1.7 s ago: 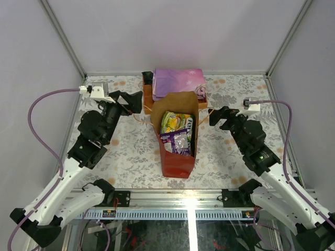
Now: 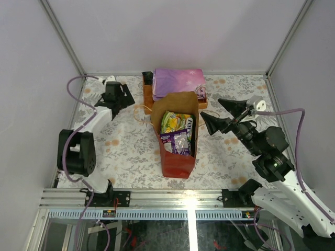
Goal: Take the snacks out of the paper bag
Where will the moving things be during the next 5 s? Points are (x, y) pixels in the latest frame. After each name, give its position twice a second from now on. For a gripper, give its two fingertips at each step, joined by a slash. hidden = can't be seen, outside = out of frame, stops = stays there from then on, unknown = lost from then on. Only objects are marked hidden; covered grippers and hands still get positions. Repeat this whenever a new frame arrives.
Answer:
wooden tray: (174, 94) (163, 95) (152, 95) (141, 96) (130, 97) (119, 97) (108, 98) (98, 99) (98, 97) (102, 94) (102, 94)
folded purple cloth: (178, 84) (166, 84) (154, 85) (142, 85) (129, 86) (117, 86) (105, 87) (93, 87) (93, 86) (97, 84) (97, 84)
left gripper: (126, 85)/(135, 102) (125, 85)/(133, 102) (123, 84)/(131, 101) (122, 84)/(129, 100) (121, 84)/(127, 100) (119, 84)/(125, 99) (118, 84)/(123, 98) (117, 84)/(121, 97) (113, 81)/(122, 95) (109, 77)/(124, 92) (112, 68)/(131, 82)
right gripper: (218, 99)/(201, 113) (218, 101)/(200, 114) (217, 102)/(200, 116) (216, 104)/(199, 117) (215, 105)/(199, 119) (215, 107)/(198, 121) (214, 108)/(198, 122) (213, 110)/(197, 124) (208, 113)/(197, 122) (202, 116)/(197, 119) (203, 106)/(206, 120)

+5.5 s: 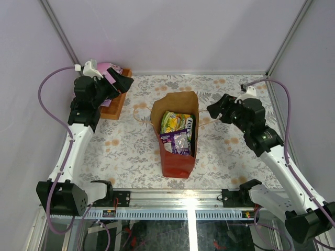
red paper bag: (176, 134) (173, 131) (182, 112) (192, 97) (188, 107) (185, 114) (187, 121) (187, 127) stops
purple snack packet: (175, 143) (172, 140) (183, 121) (195, 101) (186, 111) (182, 122) (187, 130) (189, 138) stops
green and yellow snack packet: (177, 125) (174, 123) (175, 110) (184, 93) (183, 100) (176, 112) (179, 120) (182, 125) stops
left gripper: (111, 67)/(133, 81) (111, 69)/(134, 82) (111, 70)/(134, 82) (120, 72)/(140, 85) (135, 77)/(153, 92) (145, 95)/(161, 111) (154, 108)/(168, 124) (157, 107)/(170, 123) (160, 111)/(172, 127) (169, 120)/(177, 137) (177, 129)/(182, 147)
right gripper: (207, 108)/(213, 117) (199, 96)/(203, 101) (198, 70)/(200, 72) (197, 63)/(200, 66) (182, 77)/(185, 80) (178, 96)/(181, 100) (181, 110)/(184, 113) (178, 112)/(182, 116) (179, 112)/(182, 115) (182, 111)/(185, 114) (185, 110)/(187, 113)

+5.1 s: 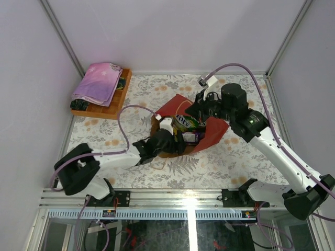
red paper bag: (188, 127) (194, 117) (192, 104) (185, 92) (186, 93) (187, 93) (187, 93) (183, 94) (179, 97) stops
purple snack packet: (189, 138) hidden hidden hidden (195, 103) (194, 101) (194, 101) (189, 105) hidden hidden (181, 108)
green and yellow snack packet: (184, 125) (184, 113) (184, 106) hidden (182, 96) (181, 94) (182, 94) (177, 99) hidden hidden (171, 102)
left gripper: (180, 131)/(183, 150) (197, 117)/(201, 133) (202, 101)/(205, 115) (188, 96)/(192, 109) (175, 109)/(184, 122) (162, 111)/(173, 124) (159, 110)/(171, 122) (157, 110)/(169, 122) (157, 111)/(168, 124) (155, 114)/(166, 127) (154, 116)/(166, 128)
right gripper: (185, 110)/(188, 113) (185, 97)/(187, 100) (185, 88)/(187, 92) (182, 90)/(185, 93) (173, 98)/(178, 102) (180, 80)/(189, 91) (190, 59)/(197, 69) (191, 75)/(195, 83) (184, 80)/(187, 95) (179, 84)/(185, 98) (171, 94)/(181, 102)

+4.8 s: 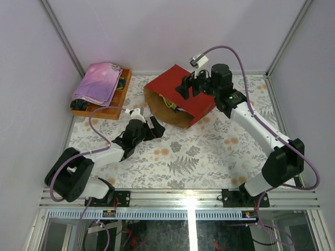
purple snack packet: (181, 108) (181, 108) (181, 108) (181, 108) (172, 108) (150, 111) (102, 127) (89, 135) hidden (81, 133) (81, 133)
left gripper: (153, 117)/(164, 129) (155, 115)/(168, 127) (167, 108)/(177, 119) (175, 106)/(180, 112) (163, 107)/(166, 110) (137, 111)/(139, 113) (104, 125)/(107, 126) (94, 125)/(97, 128) (88, 122)/(95, 126) (97, 115)/(107, 123) (163, 98)/(169, 109)
right gripper: (176, 88)/(186, 99) (162, 104)/(171, 110) (163, 94)/(166, 98) (163, 91)/(166, 94) (166, 89)/(169, 93) (171, 88)/(173, 91) (172, 91)/(174, 94) (171, 92)/(173, 96) (170, 94)/(173, 98) stops

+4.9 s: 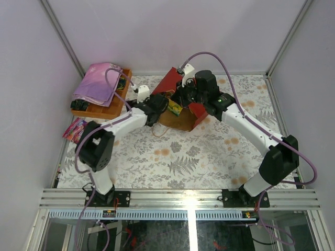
red paper bag: (177, 101) (183, 104) (180, 104) (187, 101) (196, 98) (207, 98) stops
green and yellow snack packet: (172, 104) (173, 107) (181, 109) (184, 103) (187, 96) (205, 104) (204, 107) (202, 110) (202, 109) (203, 108) (206, 109)
small yellow snack packet: (191, 109) (192, 111) (192, 111) (195, 111) (199, 111) (209, 111) (206, 113) (205, 116) (206, 117) stops
left gripper: (162, 96)/(167, 107) (169, 109)/(179, 122) (187, 108)/(191, 123) (197, 101)/(202, 114) (206, 93)/(212, 104) (218, 93)/(223, 105) (213, 92)/(217, 105) (206, 96)/(208, 109) (199, 97)/(199, 110) (195, 98)/(194, 112) (202, 103)/(201, 118)
right gripper: (171, 97)/(173, 99) (173, 95)/(176, 98) (174, 94)/(177, 97) (190, 88)/(193, 91) (206, 82)/(208, 85) (217, 83)/(220, 87) (210, 89)/(212, 93) (204, 92)/(206, 95) (202, 93)/(204, 96) stops

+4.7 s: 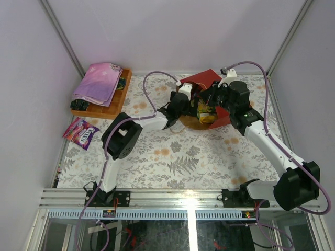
small yellow snack packet: (207, 118) (208, 118) (208, 118) (199, 118) (163, 116) (128, 128) (110, 139) (108, 140) hidden hidden (110, 134)
left gripper: (197, 98)/(196, 115) (205, 105)/(204, 120) (203, 114)/(203, 120) (191, 117)/(191, 121) (156, 120)/(155, 124) (126, 133)/(127, 137) (111, 143)/(113, 147) (107, 142)/(111, 148) (116, 127)/(125, 136) (127, 111)/(142, 122) (183, 109)/(189, 127)

